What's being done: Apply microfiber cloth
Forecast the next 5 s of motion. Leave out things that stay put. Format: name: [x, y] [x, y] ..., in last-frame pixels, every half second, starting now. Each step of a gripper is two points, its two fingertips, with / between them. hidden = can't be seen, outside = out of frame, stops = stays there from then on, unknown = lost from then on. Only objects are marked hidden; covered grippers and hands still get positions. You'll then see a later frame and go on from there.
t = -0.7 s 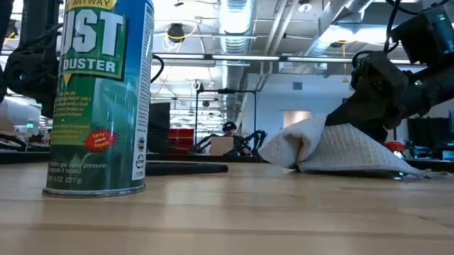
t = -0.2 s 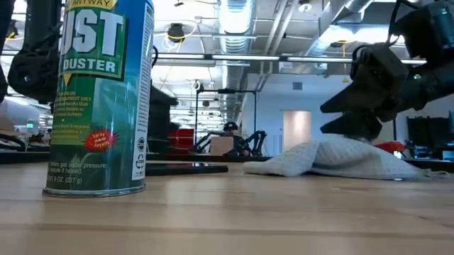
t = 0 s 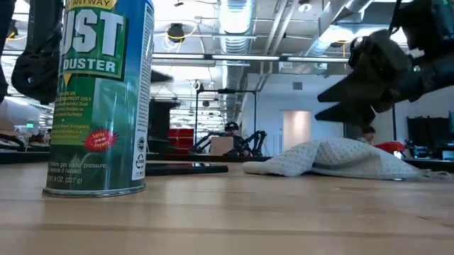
left gripper: [181, 105]/[173, 79] [157, 82]/[161, 54] [130, 61]/[134, 45] [117, 70]/[119, 60] [108, 76]/[110, 68] [102, 60]/[103, 53] [98, 51]/[100, 45] [99, 59]/[101, 53] [100, 66]/[102, 61] stops
right gripper: [317, 98]/[314, 117] [327, 83]/[327, 89] [339, 61]/[340, 63] [342, 70]/[343, 73] [344, 86]/[346, 88] [346, 88]/[347, 91] [347, 88]/[348, 91] [348, 90]/[349, 94] [349, 92]/[350, 96] [351, 89]/[352, 92] [354, 83]/[355, 86]

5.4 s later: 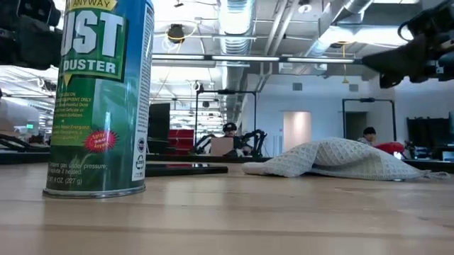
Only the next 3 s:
left gripper: [99, 62]/[101, 57] [99, 32]/[101, 26] [101, 48]/[103, 43] [101, 50]/[103, 45] stops

